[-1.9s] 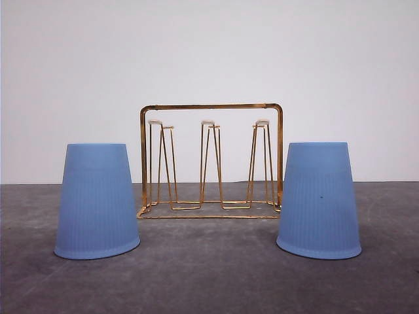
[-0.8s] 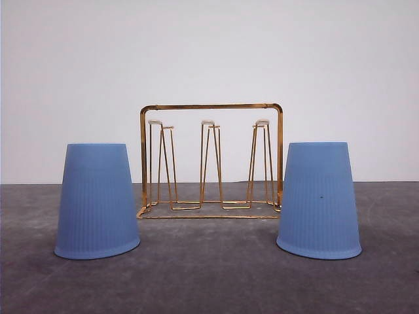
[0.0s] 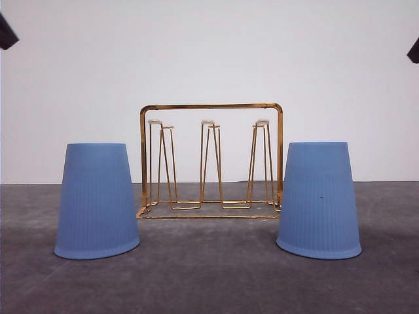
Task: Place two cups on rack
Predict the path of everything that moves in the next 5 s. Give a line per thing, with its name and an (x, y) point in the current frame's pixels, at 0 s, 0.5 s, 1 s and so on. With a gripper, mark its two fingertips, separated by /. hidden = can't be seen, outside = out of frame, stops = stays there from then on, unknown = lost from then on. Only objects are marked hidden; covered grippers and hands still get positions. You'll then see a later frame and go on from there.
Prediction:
blue ribbed plastic cup: (97, 201) (97, 201) (97, 201) (104, 202) (113, 190) (118, 162) (128, 150) (139, 141) (151, 132) (152, 153) (155, 155)
robot's left gripper: (16, 32)/(16, 31) (25, 44)/(47, 14) (86, 130)/(118, 116) (98, 190)/(121, 185) (103, 179)/(123, 174) (106, 159)/(126, 153) (112, 65)/(132, 59) (129, 74)/(151, 70) (142, 123)/(163, 121) (133, 144)/(161, 143) (98, 79)/(123, 67)
robot's right gripper: (400, 53)/(402, 54) (386, 45)/(413, 57) (378, 30)/(406, 43) (377, 28)/(405, 41) stops

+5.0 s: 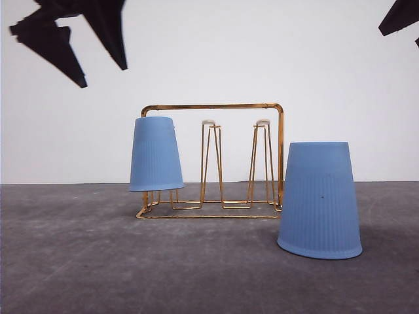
blue ribbed plastic cup: (319, 201) (319, 201) (319, 201) (320, 200) (303, 155) (281, 98) (265, 99) (260, 144) (259, 156) stops
robot's left gripper: (98, 79)/(123, 67) (41, 114)/(69, 98) (6, 122)/(37, 105) stops
robot's right gripper: (376, 26)/(404, 40) (366, 42)/(394, 60) (304, 115)/(338, 132) (286, 192)/(319, 200) (294, 168)/(324, 178) (265, 36)/(292, 52) (237, 98)/(263, 107) (233, 150)/(261, 157) (240, 132)/(274, 142) (277, 87)/(313, 100) (309, 99)/(347, 117)

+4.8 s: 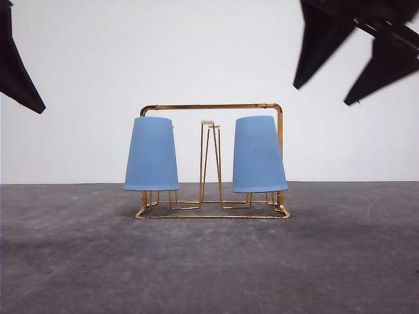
robot's left gripper: (6, 122)/(37, 104) (20, 114)/(23, 112) (22, 113)/(22, 113) (18, 87)/(18, 87) outside outside stops
robot's right gripper: (296, 89)/(332, 104) (338, 133)/(342, 136) (337, 128)/(338, 129) (337, 128)/(338, 129) (337, 128)/(338, 129) (337, 128)/(338, 129) (337, 128)/(338, 129) outside outside stops

